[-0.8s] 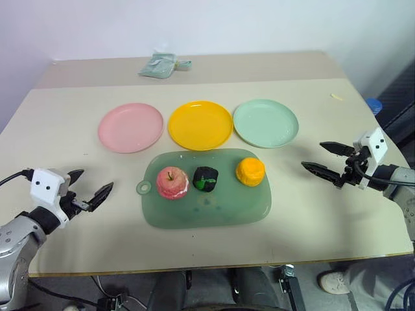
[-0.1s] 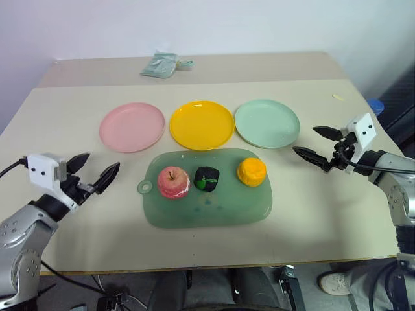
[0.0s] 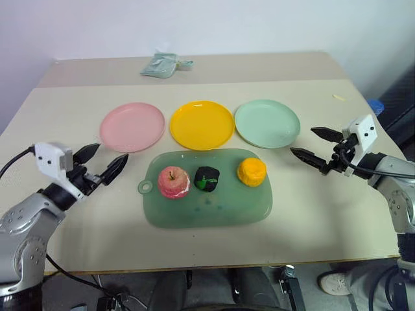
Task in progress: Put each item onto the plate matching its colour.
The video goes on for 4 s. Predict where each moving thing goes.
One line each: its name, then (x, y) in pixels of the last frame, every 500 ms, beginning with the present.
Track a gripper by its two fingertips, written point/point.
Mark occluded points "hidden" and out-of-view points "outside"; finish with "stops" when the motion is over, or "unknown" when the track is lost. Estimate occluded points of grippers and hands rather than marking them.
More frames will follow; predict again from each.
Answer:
red apple-shaped cake: (173, 183) (173, 183) (149, 157) (124, 131) (119, 126) stops
dark green cake: (206, 179) (206, 179) (206, 179) (206, 179) (219, 160) (242, 129) (261, 121) (267, 124) (267, 124)
round yellow cake: (251, 172) (251, 172) (251, 172) (251, 172) (251, 172) (251, 172) (251, 172) (243, 162) (226, 136)
left gripper: (101, 144)/(128, 154) (167, 159)/(180, 185) (144, 139)/(158, 156) (121, 119)/(137, 126) (123, 129)/(144, 143) (150, 164)/(166, 186) (164, 181)/(179, 207) (162, 176)/(178, 201) (147, 163)/(166, 186)
right gripper: (310, 129)/(290, 148) (285, 150)/(270, 176) (261, 149)/(246, 176) (236, 147)/(223, 176) (234, 137)/(220, 161) (247, 114)/(234, 130) (254, 123)/(241, 142) (246, 139)/(232, 159) (230, 121)/(213, 140)

